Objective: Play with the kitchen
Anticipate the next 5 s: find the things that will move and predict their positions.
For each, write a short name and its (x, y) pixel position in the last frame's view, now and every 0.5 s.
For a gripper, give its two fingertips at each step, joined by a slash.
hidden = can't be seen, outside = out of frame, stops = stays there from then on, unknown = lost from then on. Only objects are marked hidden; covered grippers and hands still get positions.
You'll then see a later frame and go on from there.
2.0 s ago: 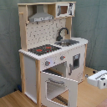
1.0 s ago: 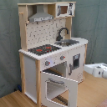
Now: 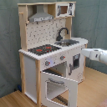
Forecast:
white robot gripper: (82, 49)/(89, 49) (80, 45)/(86, 45) (77, 40)/(84, 41) (75, 36)/(81, 37) (72, 32)/(77, 33) (69, 28)/(73, 29) (66, 25)/(70, 26) (65, 20)/(69, 22) (65, 16)/(68, 18) (65, 15)/(68, 16) (63, 14)/(66, 15)

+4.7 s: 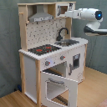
white robot gripper: (65, 14)/(67, 15) (63, 13)/(66, 15) (61, 13)/(64, 14) (58, 14)/(61, 14) (56, 13)/(59, 14) (55, 14)/(58, 14) (54, 14)/(57, 14) (54, 14)/(57, 14) (55, 13)/(58, 13) (56, 12)/(58, 13) (57, 13)/(59, 13)

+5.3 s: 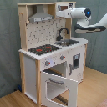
white toy microwave door: (65, 10) (66, 10) (67, 10) (68, 10) (69, 10) stops
white robot gripper: (57, 13)/(59, 13) (59, 13)/(61, 13) (62, 13)/(63, 13) (64, 13)/(66, 13) (67, 13)/(69, 13) (70, 13)/(71, 13) (70, 13)/(72, 13) (71, 9)/(73, 11) (69, 7)/(71, 9) (65, 6)/(69, 9) (62, 5)/(66, 8)

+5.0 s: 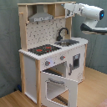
white robot gripper: (62, 5)/(66, 8) (59, 4)/(64, 7) (57, 3)/(62, 7) (56, 3)/(61, 7) (55, 3)/(60, 7) (55, 4)/(59, 7) (54, 4)/(59, 7) (55, 4)/(59, 7) (56, 4)/(60, 7) (56, 4)/(61, 7) (56, 3)/(60, 6)

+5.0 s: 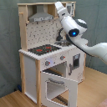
white toy microwave door: (70, 10) (70, 10) (70, 10) (70, 10) (70, 10) (70, 10) (70, 10) (70, 10) (70, 10) (73, 10) (76, 11)
white robot gripper: (56, 3)/(60, 6) (55, 3)/(59, 6) (53, 4)/(58, 6) (52, 4)/(57, 6) (53, 3)/(58, 5) (55, 2)/(59, 4) (57, 1)/(61, 3) (60, 0)/(64, 3) (65, 0)/(68, 3) (71, 1)/(73, 4) (76, 3)/(77, 5)

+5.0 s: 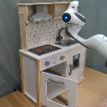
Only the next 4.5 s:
white toy microwave door: (76, 11) (78, 10) (80, 10) (82, 10) stops
white robot gripper: (76, 3)/(77, 5) (81, 3)/(82, 6) (87, 3)/(87, 6) (89, 3)/(89, 6) (89, 2)/(89, 5) (87, 1)/(88, 4) (82, 0)/(85, 3) (76, 0)/(80, 3) (68, 3)/(72, 5) (63, 6)/(67, 8)

